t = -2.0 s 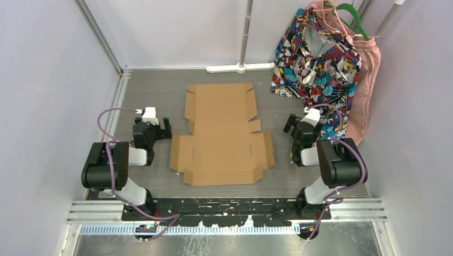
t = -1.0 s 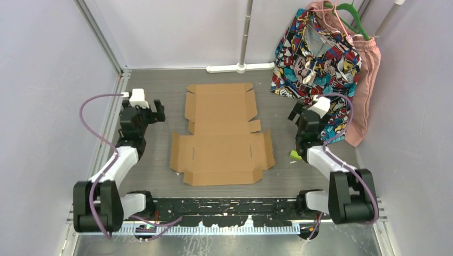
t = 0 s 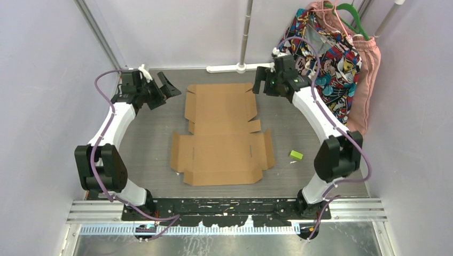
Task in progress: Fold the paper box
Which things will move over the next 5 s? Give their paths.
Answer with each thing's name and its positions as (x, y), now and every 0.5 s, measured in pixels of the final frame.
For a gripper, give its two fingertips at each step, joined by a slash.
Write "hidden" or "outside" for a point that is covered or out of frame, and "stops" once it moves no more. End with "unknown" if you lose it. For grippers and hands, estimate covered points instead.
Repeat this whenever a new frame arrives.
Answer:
brown cardboard box blank: (222, 137) (222, 137) (222, 137) (222, 137) (222, 137) (222, 137) (222, 137) (222, 137) (221, 135) (221, 131) (220, 128)
robot's left gripper: (166, 102)/(180, 92) (166, 115)/(180, 105) (170, 116)/(182, 106) (167, 116)/(180, 106) (164, 121)/(178, 110) (149, 131)/(160, 116) (146, 135)/(152, 118) stops
robot's right gripper: (254, 90)/(273, 92) (254, 99)/(270, 102) (248, 103)/(263, 106) (238, 111)/(254, 106) (220, 145)/(234, 135) (203, 185)/(213, 168) (177, 185)/(188, 169) (182, 189)/(190, 178) (183, 181)/(188, 175) (186, 176)/(189, 173) (194, 177)/(195, 175)

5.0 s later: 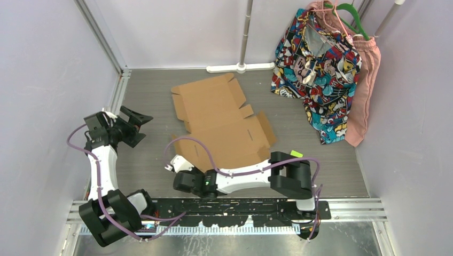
brown cardboard box blank: (220, 127) (216, 128) (211, 128) stops
robot's left gripper: (145, 134)/(151, 118) (148, 134)/(153, 117) (153, 118)/(157, 102) (163, 117)/(171, 103) (158, 113)/(166, 99) (155, 118)/(165, 105) (160, 117)/(170, 106) (168, 111)/(170, 109) (169, 93)/(172, 91) (154, 89)/(164, 81) (156, 98)/(165, 89)
robot's right gripper: (196, 177)/(197, 176) (210, 184)/(220, 169) (213, 143)/(226, 136) (214, 146)/(226, 142) (215, 147)/(227, 143) (216, 148)/(228, 145) (216, 145)/(228, 142) (220, 149)/(231, 148) stops

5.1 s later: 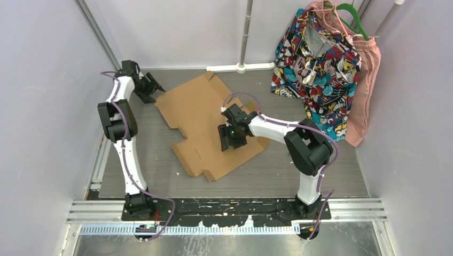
brown cardboard box blank: (210, 127) (210, 128) (209, 128) (200, 125) (185, 122) stops
robot's left gripper: (157, 101)/(165, 91) (154, 104)/(163, 94) (156, 96)/(166, 86) (167, 104)/(180, 97) (158, 106)/(172, 98) (161, 117)/(178, 106) (167, 125)/(184, 115) (168, 126)/(185, 117) stops
robot's right gripper: (224, 150)/(235, 148) (224, 150)/(235, 148) (225, 150)/(236, 148) (212, 143)/(222, 146) (190, 146)/(201, 149) (220, 93)/(232, 92) (220, 104)/(230, 103) (214, 86)/(223, 86) (211, 89)/(219, 89) (204, 96)/(208, 96) (209, 99)/(210, 99)

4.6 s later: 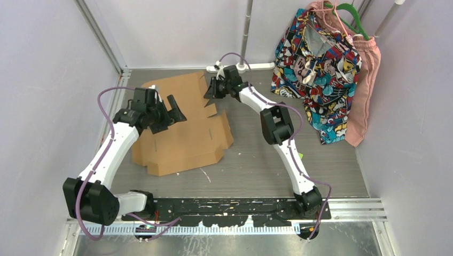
brown cardboard box blank: (181, 125) (188, 125) (192, 104) (212, 112) (224, 117) (222, 118) (222, 119) (225, 120) (227, 118) (229, 121) (229, 122)
robot's left gripper: (168, 127)/(186, 119) (168, 128)/(185, 119) (174, 134)/(192, 126) (184, 147)/(200, 136) (189, 156)/(198, 141) (192, 165)/(199, 149) (193, 166)/(198, 154) (194, 155)/(197, 151) (197, 141)/(197, 140) (195, 125)/(195, 125) (188, 118)/(188, 118)
robot's right gripper: (204, 97)/(206, 97) (212, 97)/(212, 97) (221, 78)/(221, 78) (252, 95)/(252, 95) (260, 101)/(260, 101) (260, 103)/(260, 103) (259, 104)/(259, 104) (261, 112)/(261, 112) (261, 121)/(261, 121) (256, 134)/(257, 134) (249, 143)/(255, 146)

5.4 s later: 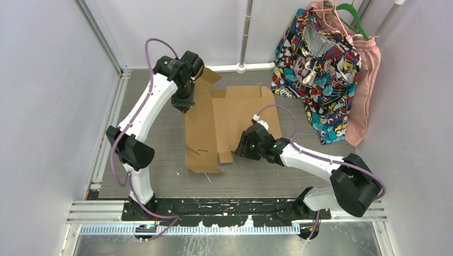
brown cardboard box blank: (226, 122) (224, 122) (224, 126) (222, 132) (223, 138) (223, 143) (224, 147) (224, 147) (225, 148) (226, 150) (227, 152)
robot's left gripper: (184, 111)/(185, 111) (188, 105)/(189, 105) (188, 104)/(188, 105) (192, 105)/(193, 105) (199, 108)/(199, 108) (204, 110)/(205, 111) (204, 113)/(205, 114) (203, 114)/(204, 114) (204, 115)/(204, 115) (204, 115)/(205, 115) (208, 115)/(209, 116)
robot's right gripper: (236, 152)/(245, 154) (228, 146)/(241, 148) (231, 148)/(242, 149) (227, 152)/(236, 153) (228, 160)/(236, 161) (224, 155)/(232, 158) (244, 121)/(251, 126) (241, 123)/(243, 127) (242, 121)/(245, 125) (259, 110)/(261, 114) (257, 89)/(258, 92)

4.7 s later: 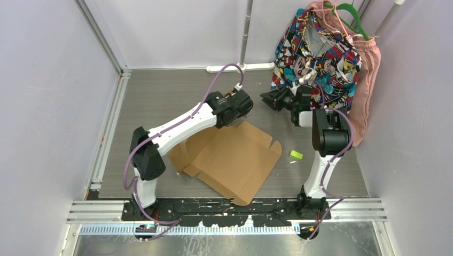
robot's left gripper: (206, 115)/(206, 115) (209, 115)/(209, 115) (209, 114)/(212, 117) (211, 115)/(216, 122) (209, 116)/(215, 123) (210, 118)/(216, 123) (210, 119)/(216, 124) (210, 119)/(216, 125) (211, 120)/(217, 126) (209, 122)/(213, 125) (204, 128)/(206, 130)
robot's right gripper: (260, 96)/(262, 99) (249, 94)/(249, 97) (243, 102)/(244, 105) (245, 102)/(247, 106) (254, 99)/(258, 105) (247, 106)/(252, 114) (232, 98)/(237, 106) (226, 106)/(229, 110) (222, 117)/(222, 117) stops

